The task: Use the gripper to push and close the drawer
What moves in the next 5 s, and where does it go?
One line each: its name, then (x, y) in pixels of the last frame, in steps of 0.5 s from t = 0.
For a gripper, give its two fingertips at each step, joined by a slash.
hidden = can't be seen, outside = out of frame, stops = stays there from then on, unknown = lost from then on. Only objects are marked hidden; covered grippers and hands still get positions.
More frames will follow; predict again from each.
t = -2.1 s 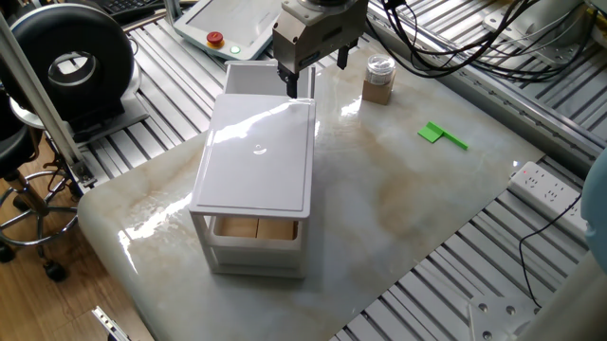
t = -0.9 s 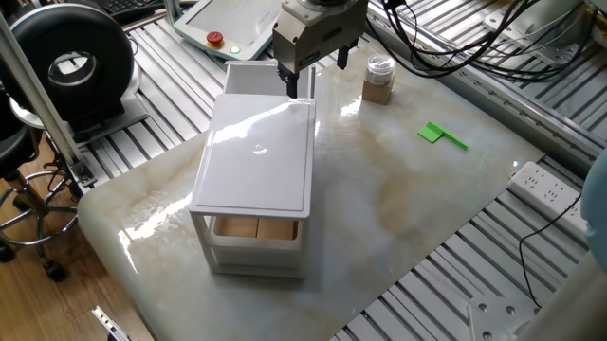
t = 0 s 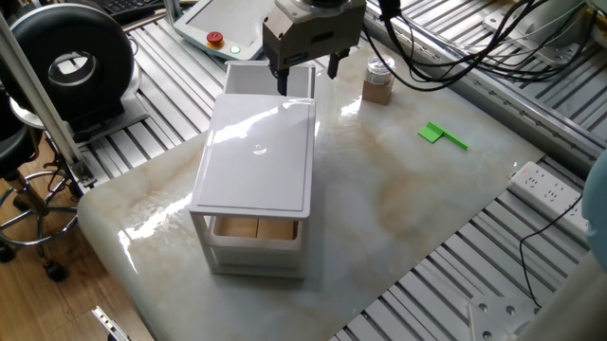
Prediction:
gripper: (307, 83)/(310, 82) (311, 81)/(315, 80) (314, 82)/(317, 80) (317, 78)/(320, 77) (322, 62)/(325, 60) (326, 33)/(328, 31) (318, 15)/(320, 13) (303, 12)/(305, 10) (293, 18)/(294, 15) (291, 31)/(292, 28) (291, 38)/(292, 35)

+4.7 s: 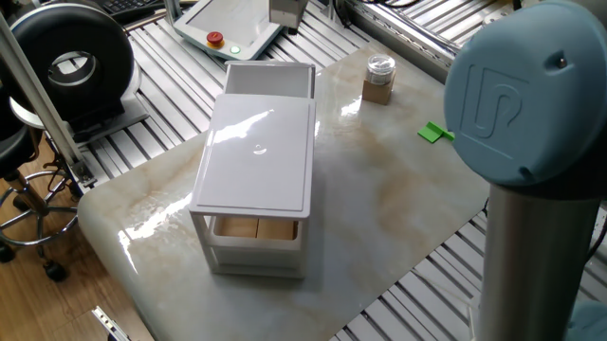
gripper: (291, 32)/(292, 30) (291, 38)/(292, 36) (293, 39)/(294, 37) (293, 39)/(294, 37) (294, 39)/(295, 37) (298, 39)/(299, 37) (307, 43)/(308, 41) (311, 44)/(312, 42) (306, 48)/(307, 46) (302, 54)/(303, 52) (298, 62)/(298, 60)

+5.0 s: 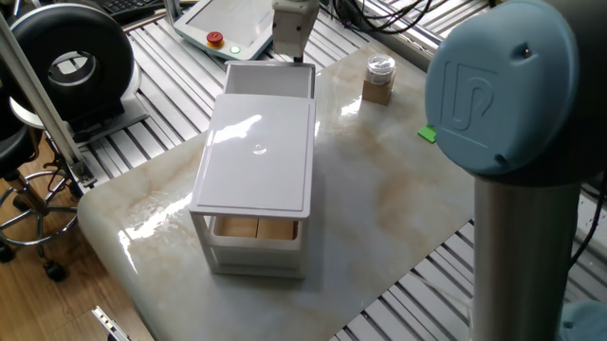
white plastic drawer: (264, 125) (264, 125) (264, 126) (265, 128) (266, 129) (266, 129) (265, 130) (265, 134) (263, 140) (262, 145) (261, 150)
gripper: (297, 62)/(298, 60) (296, 66)/(297, 64) (294, 72)/(295, 69) (293, 73)/(294, 71) (301, 62)/(302, 60) (299, 62)/(299, 60) (293, 68)/(294, 66) (289, 72)/(290, 70) (289, 76)/(290, 74) (289, 82)/(291, 80) (288, 88)/(290, 86)

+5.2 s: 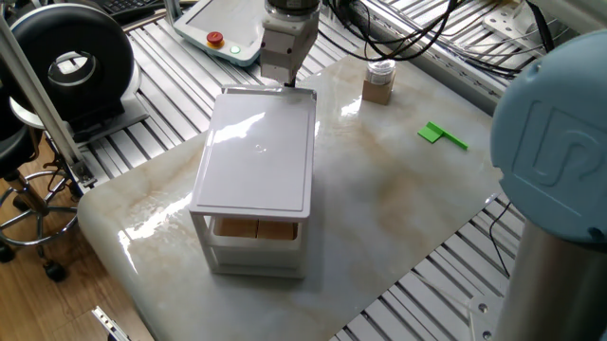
white plastic drawer: (261, 152) (259, 157) (258, 162) (258, 166) stops
gripper: (288, 90)/(289, 88) (288, 95)/(289, 93) (288, 99)/(290, 97) (286, 105)/(287, 102) (286, 106)/(287, 104) (289, 101)/(290, 99) (297, 86)/(298, 84) (309, 59)/(310, 57) (309, 48)/(309, 45) (305, 43)/(306, 40) (304, 43)/(305, 40)

